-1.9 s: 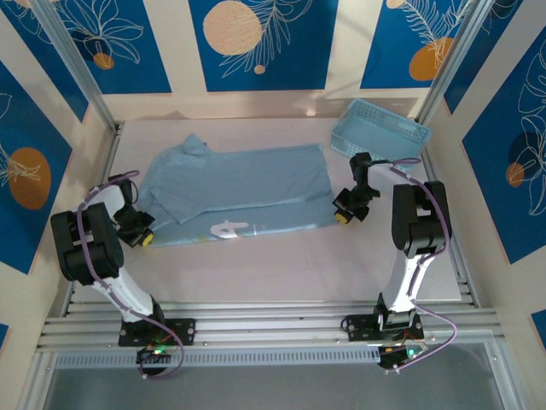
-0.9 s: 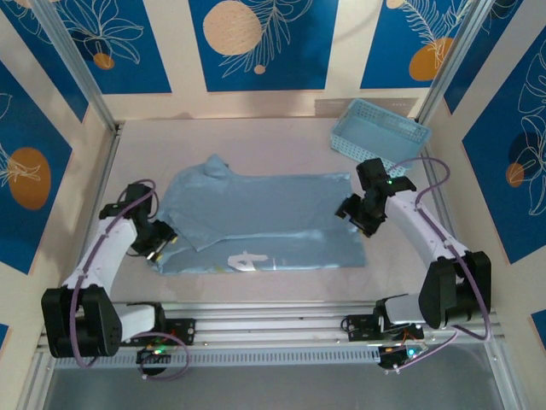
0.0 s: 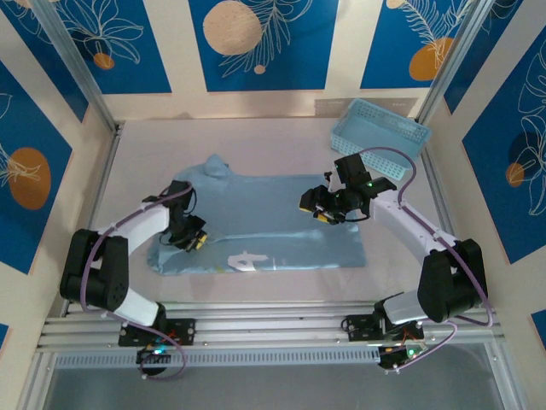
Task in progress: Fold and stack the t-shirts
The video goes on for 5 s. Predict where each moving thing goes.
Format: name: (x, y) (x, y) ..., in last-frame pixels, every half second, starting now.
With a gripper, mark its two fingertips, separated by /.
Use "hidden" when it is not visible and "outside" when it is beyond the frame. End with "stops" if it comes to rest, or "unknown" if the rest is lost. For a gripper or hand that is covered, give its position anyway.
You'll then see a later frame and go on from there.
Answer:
light blue t-shirt: (255, 220) (255, 220) (255, 220) (255, 220) (255, 220) (255, 220) (255, 220) (255, 220) (255, 223) (254, 228) (253, 234)
robot's left gripper: (201, 244)/(203, 242) (212, 222)/(212, 222) (228, 215)/(228, 215) (229, 211)/(229, 211) (232, 213)/(232, 213) (237, 209)/(237, 209) (211, 211)/(231, 212) (171, 260)/(178, 256) (155, 264)/(161, 261) (148, 262)/(156, 256) (182, 171)/(191, 164)
robot's right gripper: (301, 207)/(314, 214) (302, 208)/(313, 215) (305, 207)/(316, 214) (307, 208)/(317, 215) (307, 210)/(317, 217) (308, 211)/(317, 217) (320, 216)/(330, 225) (337, 235)/(343, 241) (343, 242)/(349, 247) (341, 252)/(353, 260) (341, 182)/(353, 190)

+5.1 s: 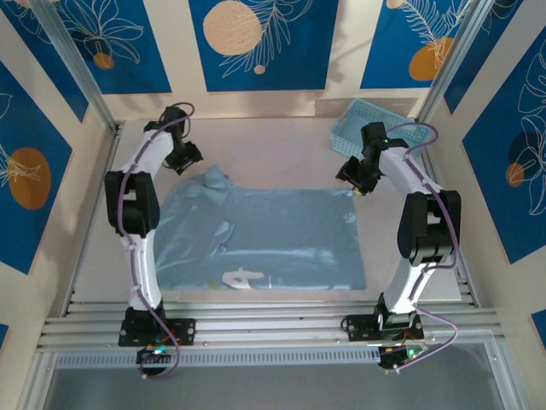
light blue t-shirt: (253, 235) (253, 235) (253, 235) (253, 241) (253, 249) (253, 256) (253, 256) (253, 256) (254, 255) (259, 249) (259, 248)
robot's left gripper: (188, 170)/(198, 163) (209, 172)/(221, 167) (211, 174)/(211, 174) (201, 187)/(201, 187) (186, 238)/(186, 238) (187, 260)/(187, 260) (171, 253)/(184, 237) (171, 215)/(189, 205) (178, 224)/(178, 224) (164, 221)/(164, 221) (150, 227)/(165, 218)
robot's right gripper: (341, 180)/(353, 188) (344, 183)/(358, 191) (346, 186)/(353, 190) (348, 185)/(349, 185) (355, 214)/(356, 214) (362, 230)/(363, 230) (356, 235)/(368, 245) (346, 221)/(356, 228) (352, 225)/(353, 225) (361, 216)/(363, 217) (355, 204)/(368, 212)

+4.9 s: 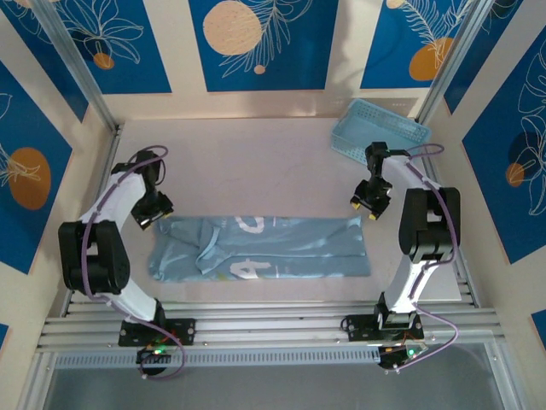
robot's left gripper: (150, 225)/(163, 217) (201, 226)/(218, 224) (206, 227)/(219, 228) (207, 224)/(221, 226) (212, 229)/(222, 231) (210, 227)/(222, 230) (210, 231)/(210, 231) (173, 263)/(174, 263) (162, 295)/(170, 279) (156, 239)/(166, 228) (156, 234)/(168, 225)
robot's right gripper: (358, 208)/(370, 215) (326, 204)/(341, 210) (324, 206)/(338, 213) (324, 206)/(338, 212) (315, 207)/(327, 214) (312, 208)/(324, 215) (313, 208)/(324, 214) (312, 211)/(323, 217) (314, 216)/(325, 222) (334, 216)/(344, 224) (333, 213)/(342, 221)

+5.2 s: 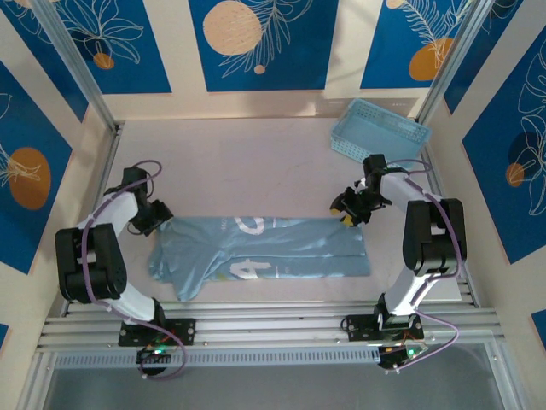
light blue t-shirt: (257, 250) (256, 241) (255, 231) (255, 225) stops
robot's left gripper: (156, 229)/(168, 220) (157, 226)/(157, 226) (157, 220)/(158, 220) (170, 197)/(177, 194) (212, 250)/(218, 251) (208, 251)/(215, 253) (205, 249)/(212, 251) (208, 250)/(208, 250) (220, 251)/(220, 251) (230, 253)/(230, 253) (195, 254)/(210, 249)
robot's right gripper: (333, 212)/(342, 220) (340, 217)/(347, 222) (343, 210)/(348, 213) (334, 178)/(344, 184) (300, 202)/(307, 210) stops

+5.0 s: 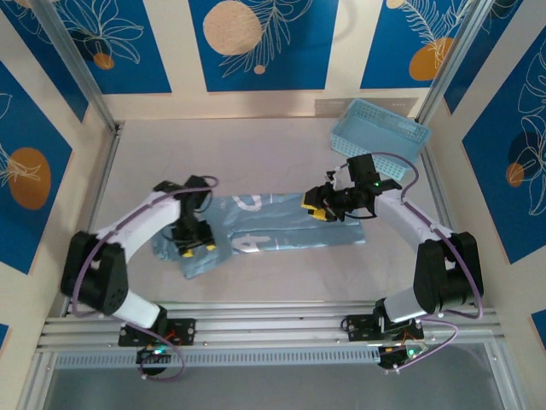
light blue t-shirt: (255, 226) (255, 226) (255, 226) (255, 226) (255, 226) (256, 224) (254, 224) (254, 224) (263, 215) (277, 205) (281, 202)
robot's left gripper: (193, 254)/(209, 249) (159, 245)/(171, 238) (168, 239)/(177, 233) (173, 237)/(173, 237) (169, 232)/(169, 232) (164, 210)/(164, 210) (161, 211)/(163, 211) (170, 235)/(178, 229) (193, 222)/(198, 218) (232, 152)/(237, 146) (229, 147)/(238, 136)
robot's right gripper: (302, 204)/(309, 211) (299, 206)/(307, 213) (298, 207)/(306, 214) (297, 208)/(305, 215) (297, 208)/(305, 214) (298, 208)/(305, 214) (300, 209)/(308, 216) (320, 192)/(327, 196) (334, 215)/(342, 219) (313, 250)/(321, 256) (304, 218)/(315, 226)

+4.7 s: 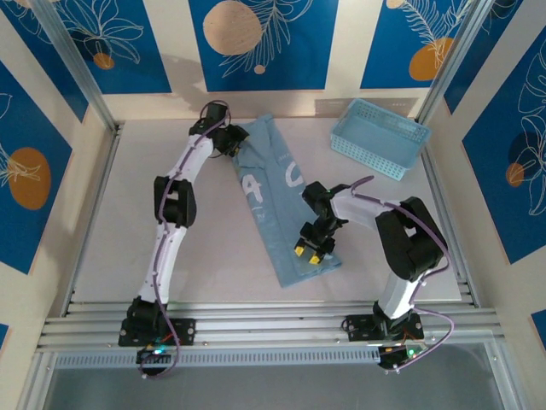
light blue t-shirt: (282, 202) (280, 202) (278, 201) (276, 201) (277, 201) (278, 201) (278, 202) (279, 196) (280, 190) (281, 179) (280, 173)
robot's left gripper: (240, 148)/(247, 139) (233, 166)/(241, 156) (243, 183)/(249, 175) (255, 169)/(261, 162) (227, 189)/(242, 180) (232, 274)/(248, 270) (243, 272)/(246, 271) (249, 274)/(249, 274) (254, 256)/(254, 256) (257, 204)/(257, 204) (253, 178)/(254, 178)
robot's right gripper: (301, 254)/(311, 260) (307, 198)/(317, 205) (297, 198)/(306, 202) (293, 211)/(302, 217) (298, 200)/(312, 209) (301, 261)/(317, 270) (295, 273)/(309, 280) (300, 274)/(301, 274) (306, 259)/(306, 259) (303, 206)/(303, 207) (302, 179)/(303, 179)

